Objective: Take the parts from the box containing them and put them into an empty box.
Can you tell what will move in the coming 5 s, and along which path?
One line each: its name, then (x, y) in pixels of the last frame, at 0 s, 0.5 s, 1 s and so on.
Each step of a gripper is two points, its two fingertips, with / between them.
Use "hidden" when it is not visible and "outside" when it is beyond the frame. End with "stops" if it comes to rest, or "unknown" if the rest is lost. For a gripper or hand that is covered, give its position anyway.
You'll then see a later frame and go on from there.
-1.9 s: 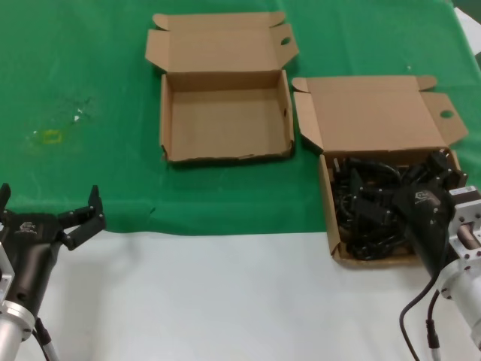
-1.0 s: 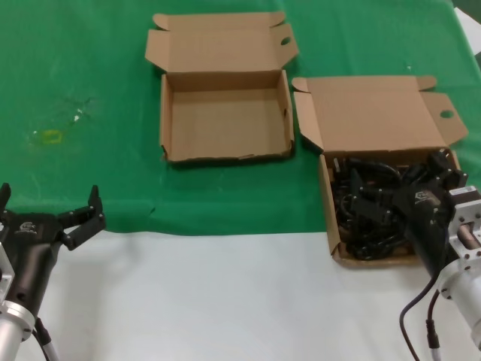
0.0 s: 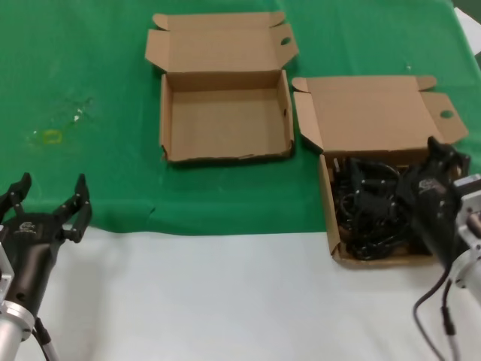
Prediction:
black bundled power cord: (385, 196) (385, 196) (385, 196) (385, 196) (385, 196) (385, 196) (385, 196) (385, 196) (384, 197) (382, 193) (359, 171)
robot's left gripper: (21, 184)/(79, 183) (39, 180)/(64, 179) (47, 178)/(56, 178) stops
robot's right gripper: (356, 166)/(430, 142) (342, 172)/(394, 114) (358, 209)/(371, 132) (379, 220)/(352, 145) (391, 228)/(351, 161) (397, 229)/(356, 167) (392, 232)/(353, 174) (385, 228)/(357, 187) (375, 221)/(360, 198) (368, 216)/(361, 205) (352, 182)/(348, 174)

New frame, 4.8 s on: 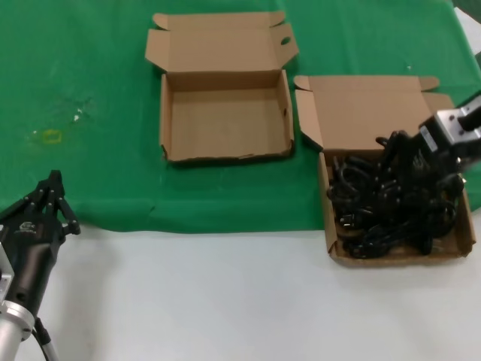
black bundled power cord: (382, 188) (324, 144) (267, 101) (237, 90) (222, 86) (219, 108) (216, 129) stops
robot's left gripper: (49, 178)/(54, 178) (49, 178)/(54, 178) (49, 178)/(54, 178) (49, 178)/(54, 178) (49, 178)/(54, 178) (49, 178)/(54, 178) (49, 178)/(54, 178) (49, 178)/(55, 178) (45, 179)/(58, 178) (32, 181)/(70, 180) (14, 187)/(84, 185)
robot's right gripper: (366, 201)/(362, 193) (312, 149)/(309, 140) (247, 111)/(244, 103) (216, 103)/(214, 94) (204, 101)/(202, 93) (201, 116)/(199, 108) (213, 115)/(208, 98) (215, 122)/(204, 85) (198, 160)/(190, 99) (176, 191)/(190, 123) (188, 192)/(227, 133)

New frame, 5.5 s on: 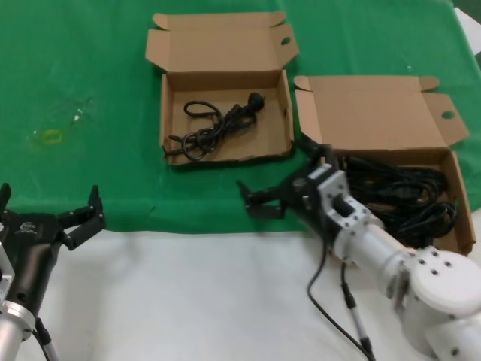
robot's right gripper: (241, 183)/(297, 143) (325, 177)/(393, 155) (356, 175)/(429, 160) stops

